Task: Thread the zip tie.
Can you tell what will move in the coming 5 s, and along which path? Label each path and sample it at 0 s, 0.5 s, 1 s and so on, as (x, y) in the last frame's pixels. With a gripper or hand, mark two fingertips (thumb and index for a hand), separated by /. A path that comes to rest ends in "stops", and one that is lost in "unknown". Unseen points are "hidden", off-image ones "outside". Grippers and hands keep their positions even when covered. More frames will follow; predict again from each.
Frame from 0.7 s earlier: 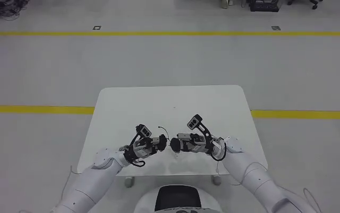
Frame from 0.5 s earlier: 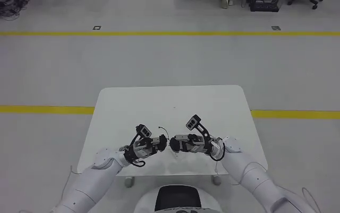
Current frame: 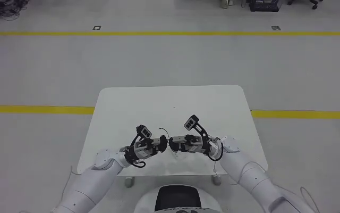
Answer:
black zip tie: (167, 135) (167, 136) (168, 137) (169, 140) (170, 142) (171, 143) stops
robot's right gripper: (172, 138)/(169, 143) (171, 140)/(170, 142) (171, 140)/(169, 141) (170, 141)/(170, 141) (172, 140)/(172, 140) (175, 138)/(175, 138) (177, 137)/(177, 137) (180, 135)/(180, 136) stops

